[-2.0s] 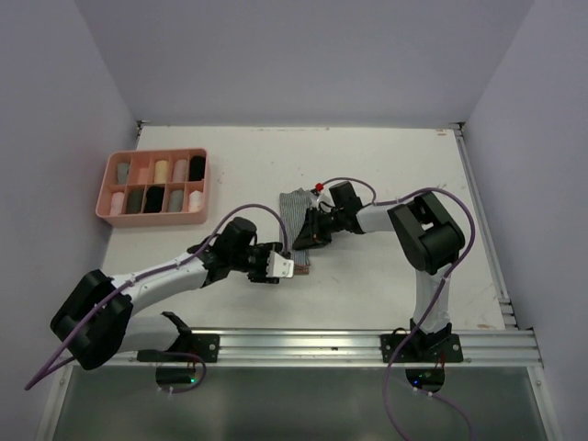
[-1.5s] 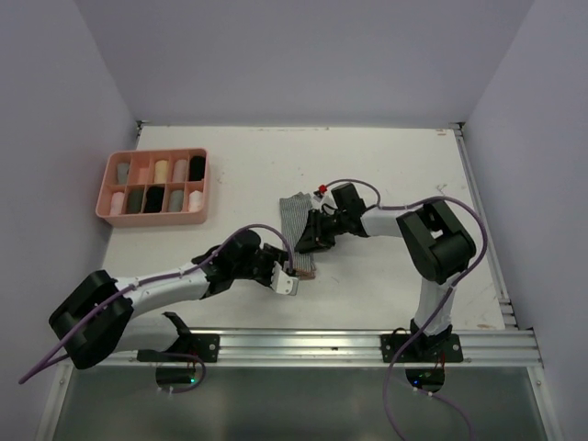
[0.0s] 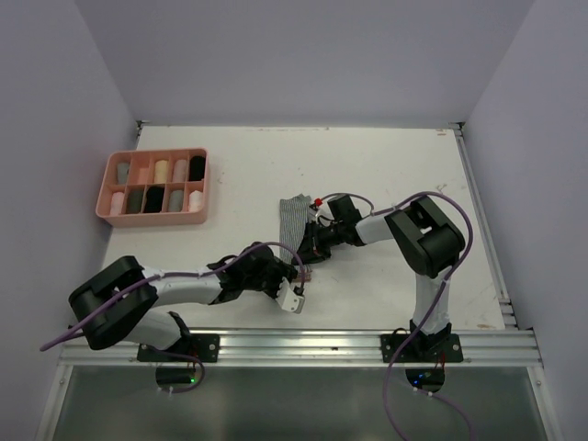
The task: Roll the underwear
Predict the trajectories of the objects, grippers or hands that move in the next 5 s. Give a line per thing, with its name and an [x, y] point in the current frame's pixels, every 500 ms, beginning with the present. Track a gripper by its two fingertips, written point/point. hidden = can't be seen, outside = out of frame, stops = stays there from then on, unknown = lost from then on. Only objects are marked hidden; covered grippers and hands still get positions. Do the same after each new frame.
grey striped underwear: [296, 237] [296, 240] [296, 243] [293, 246] [291, 246] [284, 249] [279, 251] [277, 253] [273, 257] [270, 260] [269, 260]
robot's left gripper: [294, 268]/[289, 282] [294, 273]/[294, 273] [282, 286]/[282, 286] [279, 282]/[279, 282] [279, 279]/[279, 279] [276, 284]/[276, 284] [274, 288]/[274, 288] [272, 288]/[272, 288] [280, 235]/[280, 238] [245, 209]/[247, 218] [249, 275]/[246, 288]
robot's right gripper: [293, 263]/[295, 264] [291, 261]/[295, 263] [315, 223]/[326, 226] [325, 212]/[346, 203] [296, 266]/[311, 242] [280, 292]/[288, 264] [275, 300]/[279, 273] [276, 293]/[277, 291] [272, 299]/[272, 297] [267, 295]/[268, 294] [265, 295]/[266, 294]

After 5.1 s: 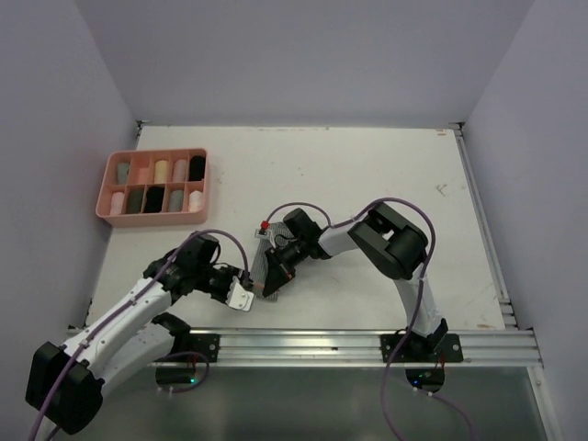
grey striped underwear: [269, 260] [269, 260] [275, 254] [279, 247] [279, 243] [278, 245] [276, 250] [273, 254] [270, 261] [262, 264] [263, 264]
robot's left gripper: [253, 282]/[248, 296] [261, 286]/[256, 299] [263, 290]/[261, 292] [271, 281]/[269, 283] [273, 275]/[272, 278] [271, 276]/[271, 277] [267, 284]/[267, 284] [266, 284]/[266, 285] [270, 242]/[269, 247] [230, 170]/[236, 191] [233, 235]/[232, 262]
robot's right gripper: [265, 295]/[266, 294] [266, 294]/[266, 294] [268, 292]/[269, 292] [275, 274]/[282, 272] [306, 229]/[316, 223] [302, 263]/[310, 250] [278, 291]/[282, 273] [270, 295]/[272, 282] [269, 294]/[269, 291] [261, 296]/[262, 294] [263, 294]/[263, 293]

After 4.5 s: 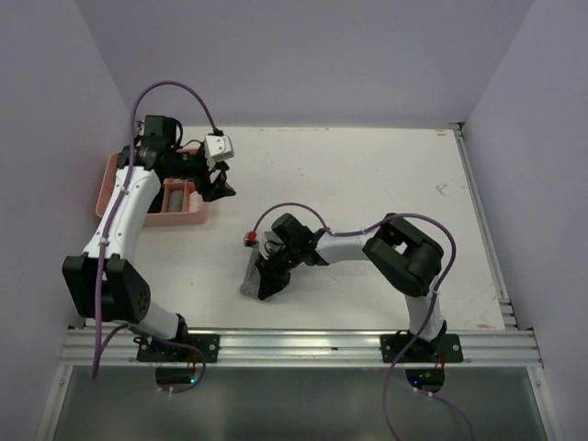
robot's left gripper: [230, 169]/[236, 192] [235, 243]/[232, 270] [250, 280]/[246, 296] [255, 288]/[254, 291] [258, 290]/[258, 290] [260, 283]/[260, 284] [260, 288]/[260, 289] [260, 290]/[259, 292] [260, 272]/[259, 277] [228, 192]/[230, 208] [227, 255]/[227, 275]
robot's right gripper: [261, 296]/[262, 294] [263, 293]/[263, 293] [263, 293]/[264, 293] [263, 292]/[264, 292] [279, 260]/[286, 258] [314, 252]/[321, 247] [279, 295]/[283, 276] [269, 302]/[270, 284] [265, 291]/[265, 290] [260, 290]/[260, 289] [257, 286]/[257, 285]

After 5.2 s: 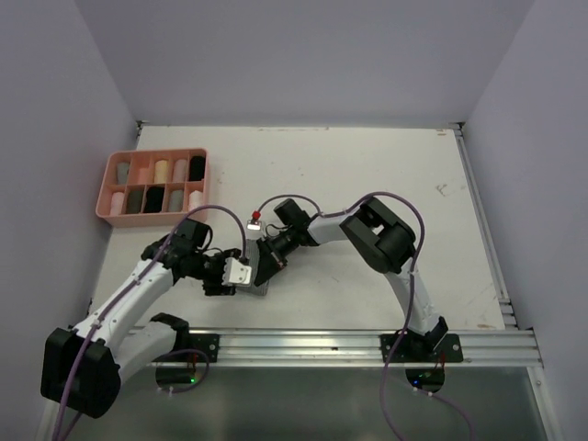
robot's left gripper: [239, 270]/[236, 291] [249, 276]/[246, 293] [253, 281]/[252, 287] [259, 280]/[257, 284] [260, 277]/[259, 278] [259, 279]/[258, 281] [258, 280]/[258, 281] [250, 211]/[250, 223] [208, 138]/[225, 170] [227, 256]/[227, 281] [246, 274]/[243, 293]
robot's right gripper: [259, 286]/[259, 286] [260, 286]/[260, 286] [268, 274]/[274, 275] [308, 228]/[316, 223] [280, 277]/[286, 262] [267, 292]/[269, 272] [264, 282]/[264, 281] [258, 290]/[259, 285] [252, 286]/[253, 283] [254, 284]/[255, 284] [257, 286]/[258, 286]

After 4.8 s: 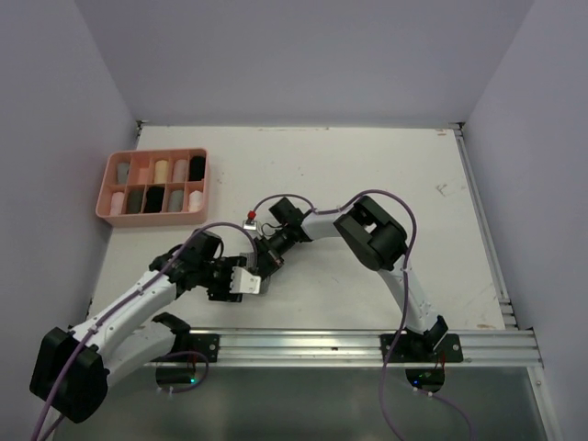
grey striped underwear: [254, 272] [254, 270] [268, 267] [275, 267] [274, 268] [275, 266] [274, 266] [273, 264] [269, 254] [263, 254] [259, 255]
robot's left gripper: [240, 273]/[237, 294] [249, 279]/[248, 286] [261, 282]/[260, 286] [265, 280]/[263, 284] [268, 272]/[267, 274] [269, 271]/[268, 273] [269, 271]/[269, 273] [269, 271]/[268, 272] [263, 253]/[262, 256] [242, 198]/[244, 206] [241, 247]/[242, 259]
robot's right gripper: [257, 287]/[258, 286] [258, 286]/[259, 286] [268, 283]/[272, 283] [291, 240]/[298, 241] [331, 224]/[337, 222] [298, 271]/[306, 258] [272, 284]/[276, 263] [272, 278]/[274, 267] [265, 266]/[268, 256] [262, 264]/[264, 256] [259, 262]/[261, 257]

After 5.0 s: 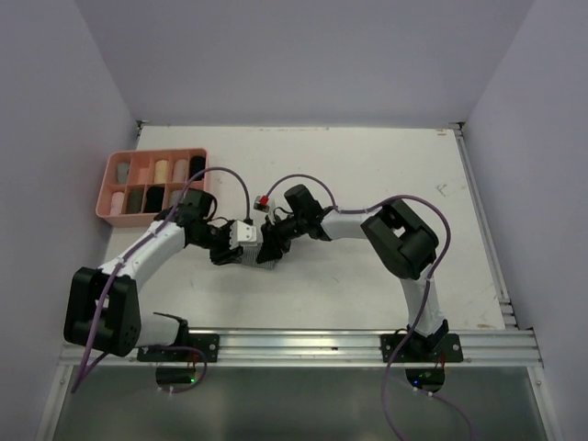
grey striped underwear: [259, 255] [260, 256] [264, 255] [268, 253] [271, 251] [272, 252] [273, 253] [272, 254] [272, 255] [271, 257] [270, 259]
robot's left gripper: [242, 248]/[242, 261] [253, 255]/[252, 269] [254, 252]/[252, 266] [256, 256]/[255, 260] [263, 252]/[262, 256] [266, 252]/[265, 255] [268, 255]/[267, 258] [268, 256]/[267, 259] [267, 256]/[266, 259] [263, 253]/[263, 257] [262, 258]/[262, 262]
robot's right gripper: [259, 262]/[261, 257] [259, 263]/[260, 258] [258, 264]/[260, 259] [263, 259]/[266, 254] [298, 226]/[305, 222] [295, 253]/[303, 240] [279, 273]/[283, 257] [277, 270]/[280, 253] [272, 261]/[275, 247] [269, 260]/[272, 249] [299, 249]/[303, 245]

